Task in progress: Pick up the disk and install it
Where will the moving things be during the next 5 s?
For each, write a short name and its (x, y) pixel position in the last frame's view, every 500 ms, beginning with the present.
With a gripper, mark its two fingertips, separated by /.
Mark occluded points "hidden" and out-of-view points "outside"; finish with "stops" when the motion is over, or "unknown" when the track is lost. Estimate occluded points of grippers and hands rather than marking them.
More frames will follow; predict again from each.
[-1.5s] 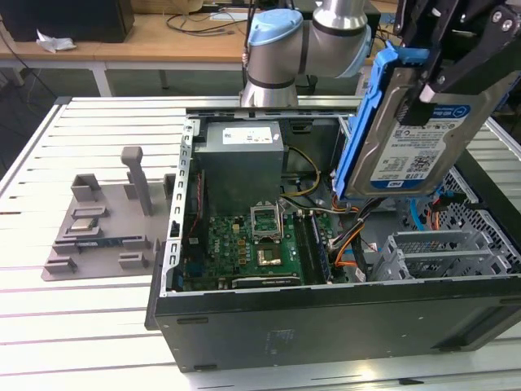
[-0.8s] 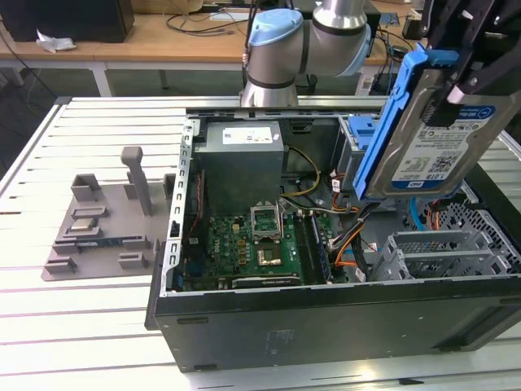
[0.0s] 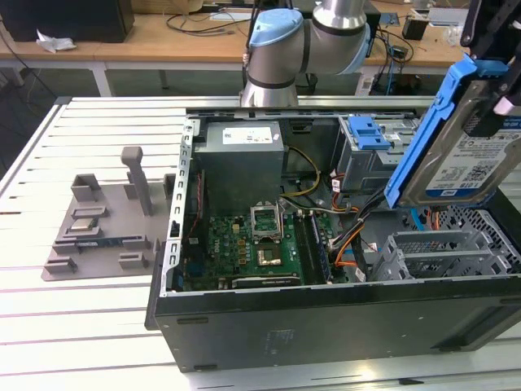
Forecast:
hard drive in blue caddy: (479, 138) (484, 147) (488, 156) (493, 166) (496, 173) (495, 176) (493, 178) (491, 181) (491, 182) (488, 184) (485, 186)
black robot gripper: (475, 128)/(479, 135) (482, 138)/(486, 145) (488, 148)/(492, 156) (494, 159)/(499, 166) (499, 167)/(504, 175) (497, 170)/(502, 177) (495, 172)/(500, 180) (493, 175)/(498, 182) (493, 175)/(497, 182) (488, 177)/(493, 184) (484, 179)/(489, 186)

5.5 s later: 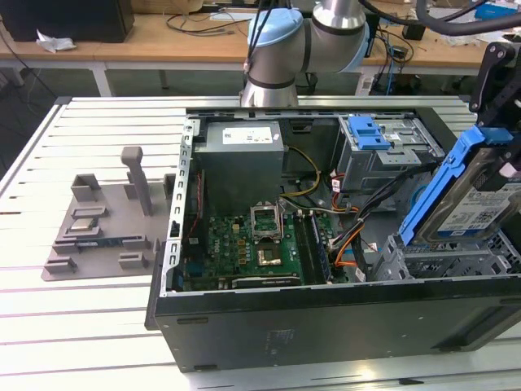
hard drive in blue caddy: (482, 191) (475, 200) (468, 209) (463, 215) (458, 222) (454, 226) (453, 229) (432, 257) (428, 263) stops
black robot gripper: (481, 183)/(486, 191) (472, 194)/(477, 201) (465, 203)/(470, 210) (460, 210)/(465, 217) (455, 217)/(460, 224) (451, 222)/(456, 230) (449, 226)/(454, 233) (440, 212)/(454, 233) (440, 214)/(451, 230) (443, 222)/(446, 226) (449, 220)/(452, 224)

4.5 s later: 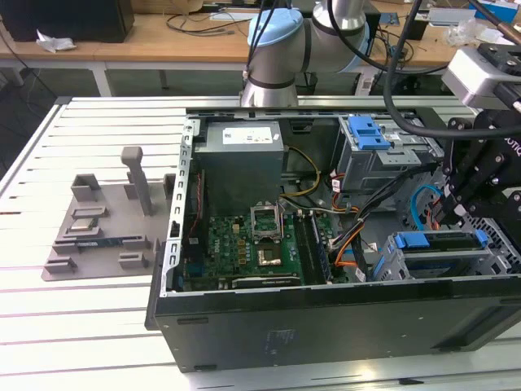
black robot gripper: (443, 222)/(446, 226) (449, 220)/(452, 224) (455, 218)/(458, 222) (463, 217)/(466, 220) (477, 217)/(480, 220) (488, 218)/(492, 221) (488, 217)/(492, 221) (488, 216)/(492, 221) (484, 211)/(495, 224) (481, 208)/(498, 226) (477, 204)/(497, 225)

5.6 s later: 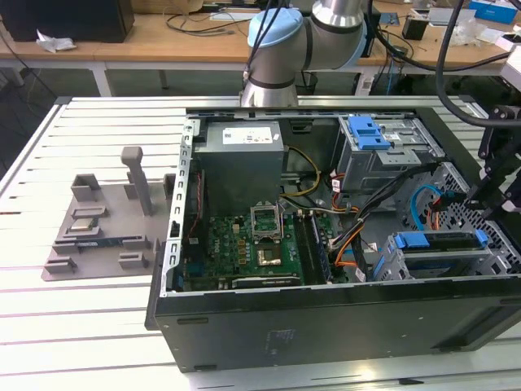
multicolored power cable with black plug: (441, 208) (441, 208) (441, 208) (441, 208) (441, 208) (441, 208) (441, 208) (442, 209) (442, 212) (443, 215) (444, 218)
black robot gripper: (472, 199)/(492, 218) (469, 194)/(487, 213) (465, 189)/(483, 208) (462, 184)/(478, 203) (458, 184)/(474, 203) (454, 189)/(468, 207) (452, 191)/(465, 208) (453, 197)/(464, 212) (455, 205)/(464, 217) (457, 214)/(465, 223) (459, 222)/(465, 228)

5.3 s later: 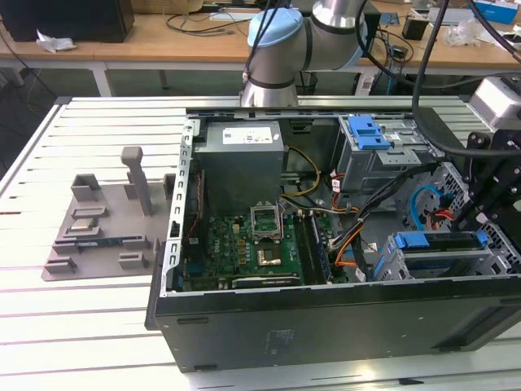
black robot gripper: (461, 227)/(465, 231) (457, 231)/(462, 235) (457, 232)/(462, 236) (457, 233)/(462, 237) (457, 232)/(462, 237) (457, 232)/(462, 236) (457, 232)/(462, 236) (457, 233)/(462, 237) (459, 228)/(464, 234) (460, 224)/(467, 232) (463, 216)/(471, 226)

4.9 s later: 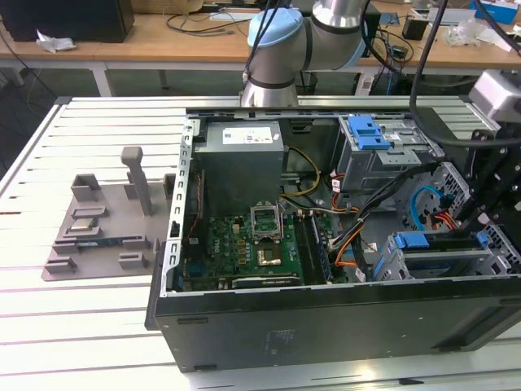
black robot gripper: (462, 220)/(469, 230) (470, 205)/(478, 215) (474, 200)/(482, 210) (475, 199)/(483, 209) (471, 194)/(488, 216) (456, 191)/(472, 212) (448, 191)/(462, 211) (444, 193)/(458, 213) (446, 201)/(455, 214) (447, 211)/(451, 216) (445, 222)/(450, 227)

